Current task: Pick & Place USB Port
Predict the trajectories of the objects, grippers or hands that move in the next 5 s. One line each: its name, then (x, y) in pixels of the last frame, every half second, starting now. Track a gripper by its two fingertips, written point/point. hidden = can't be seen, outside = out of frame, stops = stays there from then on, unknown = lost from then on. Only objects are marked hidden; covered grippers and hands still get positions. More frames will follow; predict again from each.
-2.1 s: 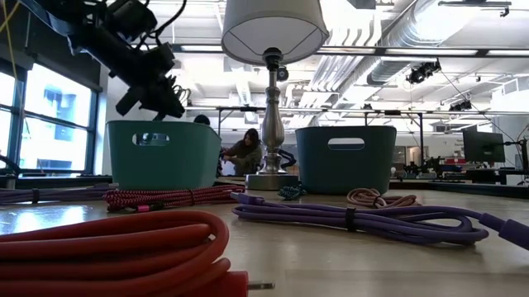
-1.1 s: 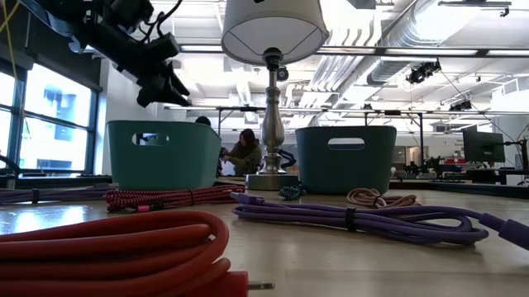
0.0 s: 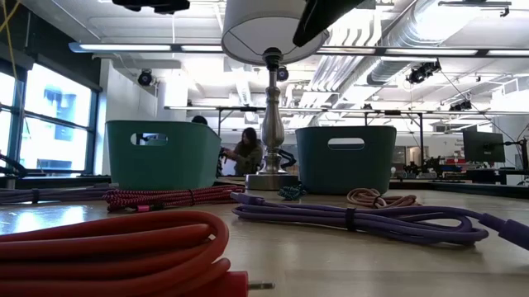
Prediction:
purple coiled USB cable: (374, 222) (374, 222) (374, 222) (374, 222) (374, 222) (372, 220) (363, 212) (334, 182) (304, 56) (307, 8) hidden
robot's left gripper: (187, 3)/outside outside outside outside outside (164, 3)/outside (161, 47)/(134, 40) (186, 33)/(162, 28) (209, 25)/(196, 14) (234, 24)/(225, 15) outside
robot's right gripper: (309, 33)/(298, 44) (320, 58)/(314, 76) (327, 126)/(326, 137) (319, 154)/(324, 166) (329, 182)/(332, 186) (340, 237)/(342, 230) (338, 243)/(338, 242) (319, 200)/(319, 199) (301, 51)/(301, 51) (304, 11)/(305, 10) outside

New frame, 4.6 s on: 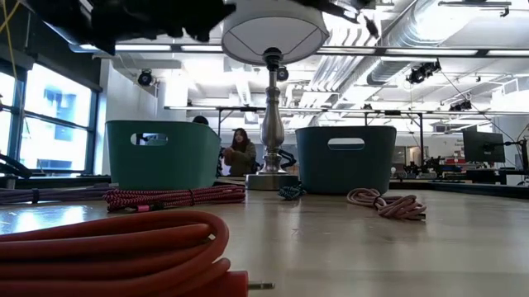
purple coiled USB cable: (309, 3) hidden hidden hidden (274, 1) (266, 2) (233, 16) (187, 37) (166, 53) (164, 90) (168, 108)
robot's left gripper: (234, 6)/outside outside outside outside outside outside outside (175, 21)/(175, 21) (169, 39)/(169, 39) (165, 81)/(164, 81) (173, 108)/(173, 108)

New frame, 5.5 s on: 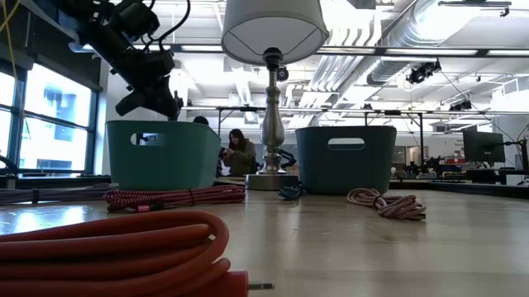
robot's left gripper: (177, 107)/(174, 112) (178, 105)/(172, 115) (189, 37)/(186, 39) (162, 6)/outside (174, 44)/(160, 33) (181, 66)/(164, 57) (179, 74)/(162, 64) (185, 88)/(169, 75) (186, 86)/(166, 71) (190, 99)/(179, 92) (206, 116)/(194, 109)
robot's right gripper: outside outside outside outside (370, 3)/outside (370, 9)/(371, 3) (363, 26)/(365, 21) (373, 26)/(371, 20) (388, 20)/(382, 12) (390, 19)/(383, 11) (428, 6)/outside

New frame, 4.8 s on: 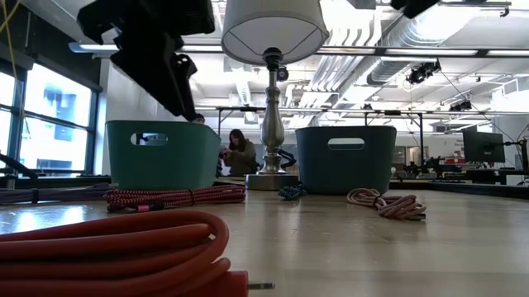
red and black braided cable: (174, 198) (174, 198) (174, 198) (174, 198) (174, 198) (174, 198) (172, 198) (170, 198) (176, 196) (225, 115) (269, 34)
robot's left gripper: (191, 117)/(178, 112) (206, 128)/(194, 123) (204, 138)/(196, 133) (189, 159)/(187, 155) (178, 177)/(175, 174) (183, 177)/(181, 172) (178, 196)/(177, 194) (180, 202)/(179, 203) (170, 206)/(169, 206) (211, 161)/(211, 160) outside
robot's right gripper: (408, 18)/(397, 10) outside outside outside outside outside outside outside outside outside outside

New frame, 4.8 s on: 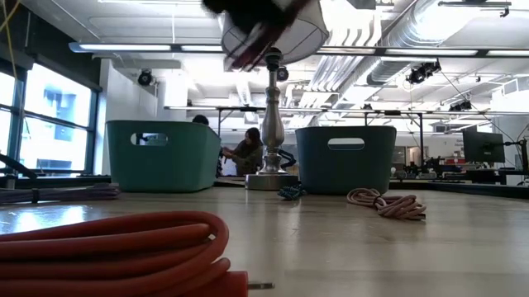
red and black braided cable: (269, 34) hidden hidden hidden hidden hidden hidden hidden (387, 23) (362, 66) (347, 92)
robot's left gripper: (284, 29)/(283, 28) outside outside outside outside outside outside outside outside outside outside
robot's right gripper: outside outside outside outside outside outside outside outside outside (342, 56)/(342, 56) (340, 74)/(344, 72)

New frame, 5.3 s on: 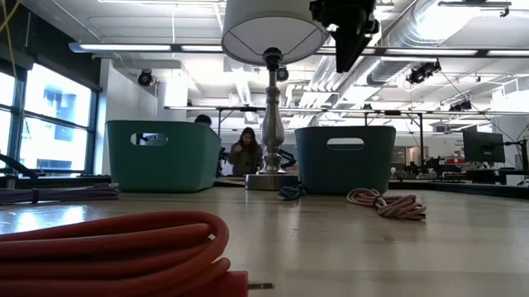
light pink coiled cable: (387, 205) (387, 205) (387, 205) (387, 205) (387, 205) (387, 204) (391, 204) (394, 203) (392, 198) (382, 169) hidden
robot's right gripper: (341, 73)/(347, 71) (383, 19)/(364, 32) (407, 38)/(367, 34) (413, 121)/(374, 114) (417, 132)/(376, 129) (416, 165)/(376, 162) (414, 177)/(375, 174) (433, 216)/(394, 212) (395, 226)/(392, 225) (386, 132)/(385, 132) outside

